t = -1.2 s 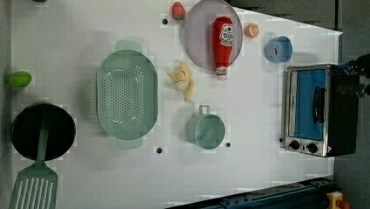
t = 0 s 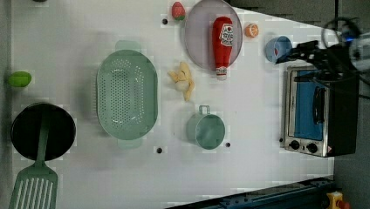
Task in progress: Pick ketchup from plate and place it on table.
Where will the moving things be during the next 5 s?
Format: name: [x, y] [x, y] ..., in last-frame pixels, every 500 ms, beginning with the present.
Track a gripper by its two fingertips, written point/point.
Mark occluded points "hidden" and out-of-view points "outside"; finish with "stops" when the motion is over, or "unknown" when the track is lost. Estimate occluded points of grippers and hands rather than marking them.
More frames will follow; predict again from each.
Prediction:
red plush ketchup bottle: [223, 45] [223, 45] [223, 45] [223, 45] [223, 45] [223, 44] [237, 39] [277, 30] [286, 61] [281, 98] [256, 116]
black robot gripper: [275, 62]/[293, 79] [253, 53]/[273, 64] [234, 47]/[256, 54] [221, 46]/[241, 51] [210, 45]/[228, 48] [211, 45]/[224, 45] [224, 39]/[236, 41] [261, 28]/[274, 31] [271, 58]/[284, 61] [266, 95]/[279, 98] [244, 112]/[256, 116]

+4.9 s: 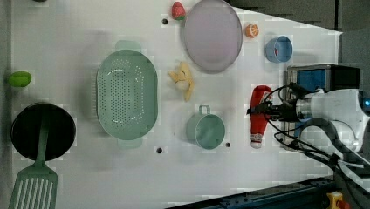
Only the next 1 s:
red plush ketchup bottle: [260, 114] [243, 119] [243, 119]
black robot gripper: [247, 111]/[258, 115] [236, 114]/[250, 120] [271, 96]/[290, 108]

